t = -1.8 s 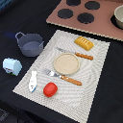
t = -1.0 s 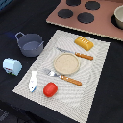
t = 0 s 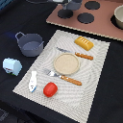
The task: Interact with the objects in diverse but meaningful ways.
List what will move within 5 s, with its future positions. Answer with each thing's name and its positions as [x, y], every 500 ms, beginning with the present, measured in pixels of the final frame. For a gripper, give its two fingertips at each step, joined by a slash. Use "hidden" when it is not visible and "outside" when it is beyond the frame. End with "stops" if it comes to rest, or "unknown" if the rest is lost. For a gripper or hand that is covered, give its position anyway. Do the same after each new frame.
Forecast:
grey saucepan with long handle: [71, 3] [69, 5] [67, 7] [67, 10] [68, 13] [68, 13] [64, 10] [60, 7] [62, 9] stops
gripper: [66, 6]/[66, 6] [64, 10]/[64, 9] [60, 12]/[61, 11] [62, 14]/[62, 13] [61, 16]/[62, 16] [61, 16]/[61, 16] [57, 13]/[58, 13] [53, 11]/[54, 10] [55, 13]/[56, 13] [56, 13]/[57, 13] [54, 12]/[60, 10]

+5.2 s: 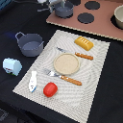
gripper: [53, 9]/[62, 5] [55, 1]/outside [59, 11]/[73, 6] [63, 19]/[78, 15] [66, 27]/[81, 22] [68, 31]/[83, 26] [70, 34]/[83, 27] [74, 38]/[85, 31] [81, 45]/[92, 37] [81, 47]/[91, 39] [83, 46]/[88, 41]

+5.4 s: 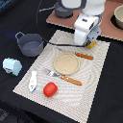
yellow toy bread loaf: [87, 41] [93, 37] [87, 44] [77, 53] [73, 58] [71, 62] [71, 64] stops
gripper: [86, 43]/[91, 38] [91, 38]/[96, 32] [83, 46]/[90, 40] [72, 55]/[80, 49] [68, 59]/[76, 54] [67, 64]/[75, 58] [70, 63]/[80, 56] [71, 58]/[87, 49] [58, 66]/[78, 57] [51, 77]/[66, 62] [53, 85]/[55, 65]

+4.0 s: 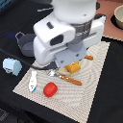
red toy tomato: [50, 90] [50, 90] [50, 90] [50, 90] [50, 90] [52, 89] [54, 88] [57, 86] [59, 72] [58, 61] [60, 52]
gripper: [58, 66]/[78, 57] [51, 77]/[66, 62] [53, 85]/[55, 65] [53, 90]/[46, 71] [57, 93]/[45, 77] [57, 96]/[44, 82] [54, 95]/[46, 87] [62, 91]/[54, 82] [64, 77]/[55, 68] [64, 66]/[55, 58] [66, 55]/[57, 48]

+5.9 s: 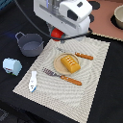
red toy tomato: [57, 35] [56, 25] [55, 18] [53, 17] [50, 21] [48, 25] [47, 29] [47, 32] stops
gripper: [63, 38]/[53, 32] [61, 29]/[52, 23] [60, 22]/[51, 18] [58, 20]/[49, 16] [54, 23]/[46, 20] [52, 27]/[44, 24] [50, 32]/[44, 28] [53, 32]/[44, 26] [50, 23]/[41, 17] [42, 23]/[35, 15] [32, 28]/[30, 19]

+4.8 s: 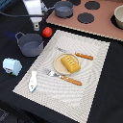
gripper: [36, 26]/[32, 17] [27, 31]/[29, 21] [20, 32]/[33, 22] [21, 36]/[36, 26] [21, 46]/[38, 35] [18, 59]/[38, 49] [17, 66]/[38, 60] [19, 74]/[39, 71] [22, 81]/[41, 79] [24, 83]/[42, 83] [25, 84]/[36, 84]

